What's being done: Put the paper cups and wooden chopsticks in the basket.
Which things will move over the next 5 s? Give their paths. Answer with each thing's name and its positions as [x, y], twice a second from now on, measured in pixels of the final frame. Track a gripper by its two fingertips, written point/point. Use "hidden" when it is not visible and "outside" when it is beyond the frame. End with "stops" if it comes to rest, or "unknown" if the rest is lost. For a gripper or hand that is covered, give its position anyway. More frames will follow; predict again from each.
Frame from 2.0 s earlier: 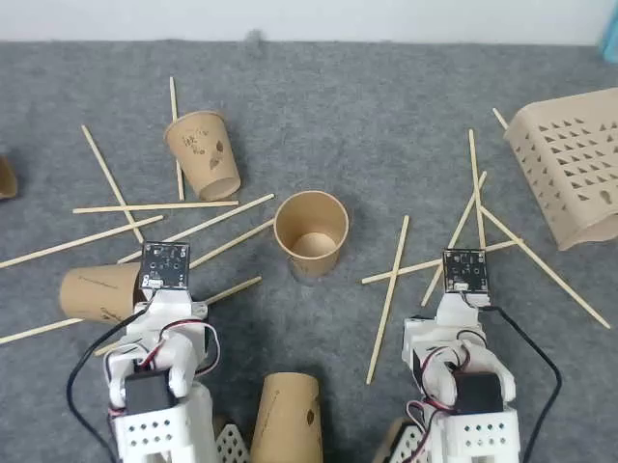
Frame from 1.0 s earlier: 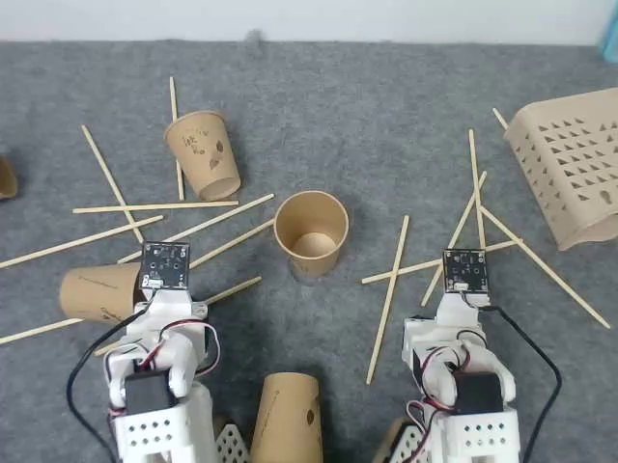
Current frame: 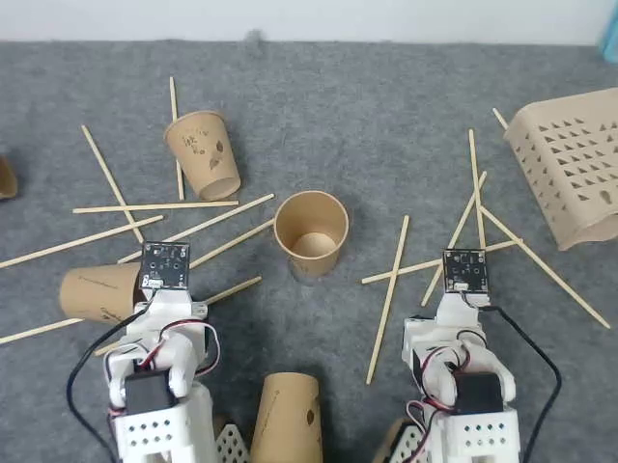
brown paper cup: [287, 423] [287, 423] [287, 423] [287, 423] [287, 423] [287, 423] [288, 422] [288, 422] [289, 422] [296, 422] [316, 419]
left gripper: [183, 326]/[172, 326] [182, 326]/[171, 326] [155, 326]/[143, 328] [114, 313]/[103, 317] [53, 280]/[43, 288] [46, 284]/[37, 292] stops
right gripper: [441, 328]/[453, 328] [441, 328]/[453, 328] [455, 326]/[466, 326] [441, 338]/[452, 336] [387, 371]/[396, 362] [334, 401]/[337, 377] [292, 450]/[285, 425] [270, 460]/[263, 430] [267, 453]/[265, 418] [274, 426]/[279, 390] [291, 366]/[305, 334]

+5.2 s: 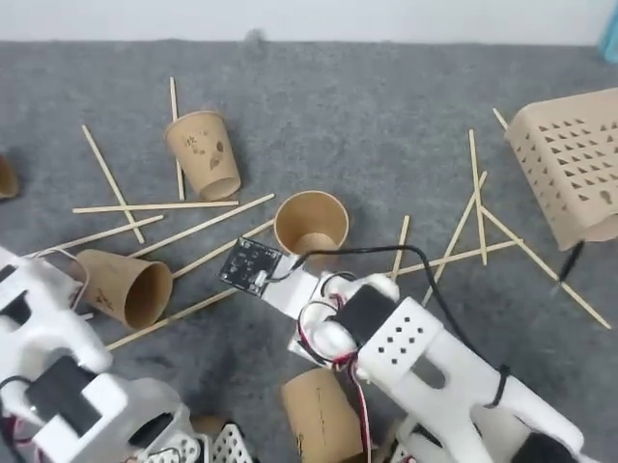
brown paper cup: [323, 418] [315, 413] [307, 409] [302, 395] [297, 379] [295, 372] [290, 370] [325, 350] [432, 295] [535, 293] [613, 355]
right gripper: [297, 342]/[315, 312] [291, 375]/[304, 342] [285, 408]/[294, 373] [288, 418]/[292, 389] [293, 423]/[292, 402] [297, 417]/[294, 403] [298, 386]/[299, 374] [344, 341]/[350, 333] [455, 291]/[465, 289] [522, 261]/[534, 262] outside

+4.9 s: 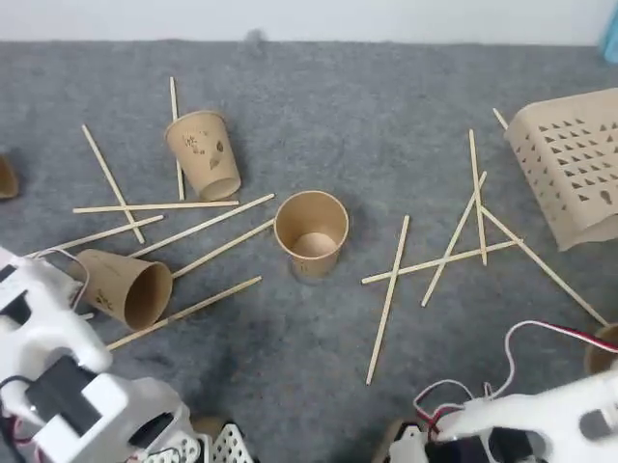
brown paper cup: [311, 233] [311, 233] [311, 233] [311, 233] [311, 233] [311, 233] [313, 233] [312, 234] [324, 237] [323, 236] [306, 231]
right gripper: outside outside outside outside [537, 196]/[557, 200] [382, 197]/[409, 191] [340, 204]/[364, 195] [328, 208]/[350, 197] [335, 218]/[354, 208] [331, 223]/[349, 214] [309, 224]/[327, 213]

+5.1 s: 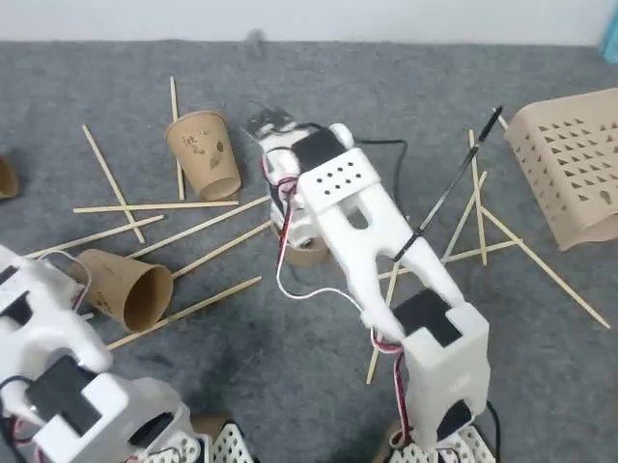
brown paper cup: [302, 231] [299, 228] [297, 225] [317, 218] [426, 198] [539, 180] hidden hidden hidden hidden hidden
right gripper: [304, 224]/[323, 212] [307, 217]/[322, 208] [311, 210]/[322, 203] [336, 202]/[345, 197] [452, 186]/[463, 184] [574, 177]/[584, 180] outside outside outside outside outside

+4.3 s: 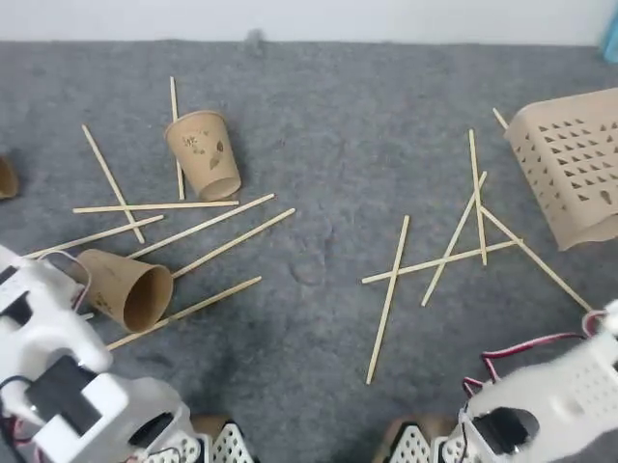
beige perforated basket: [581, 166] [581, 166] [581, 166] [583, 168] [586, 171] [589, 173] [495, 152] [412, 139] [380, 148] [383, 147] [387, 147]
left gripper: [46, 281]/[37, 289] [46, 281]/[37, 289] [46, 281]/[37, 289] [46, 281]/[37, 289] [46, 281]/[37, 289] [46, 281]/[37, 289] [46, 281]/[37, 289] [46, 281]/[37, 289] [46, 281]/[37, 289] [69, 238]/[59, 245] [91, 195]/[80, 201]
right gripper: outside outside [547, 250]/[576, 258] [555, 230]/[580, 236] [566, 204]/[585, 209] [576, 179]/[589, 182] [482, 144]/[493, 141] [392, 128]/[404, 121] [348, 146]/[362, 135] [384, 171]/[399, 162] [421, 197]/[436, 190]

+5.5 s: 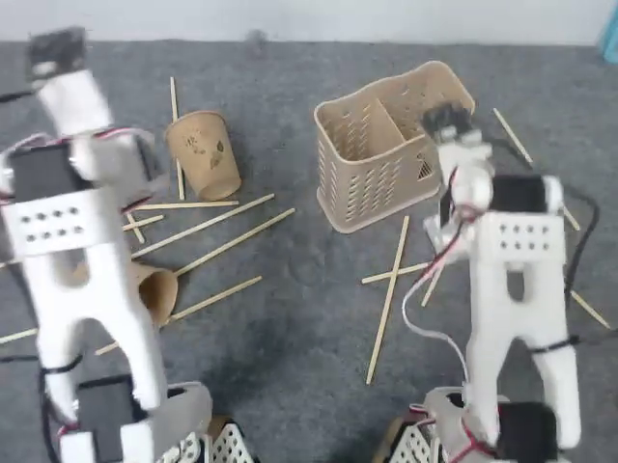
brown paper cup: [127, 287] [115, 310] [113, 313] stops
beige perforated basket: [391, 147] [391, 147] [391, 147] [388, 150] [362, 161] [336, 172] [330, 178] stops
wooden chopstick: [388, 299] [388, 299] [388, 299] [388, 299] [395, 312] [402, 324] stops
left gripper: [114, 152]/[102, 156] [247, 118]/[230, 122] [328, 123]/[295, 133] [313, 135]/[301, 137] [290, 139]/[278, 139] [266, 142]/[256, 141] [262, 144]/[243, 146] [250, 130]/[227, 131] [278, 128]/[252, 127] [317, 142]/[288, 139] [317, 157]/[295, 153]
right gripper: [458, 223]/[473, 217] [437, 307]/[449, 303] stops

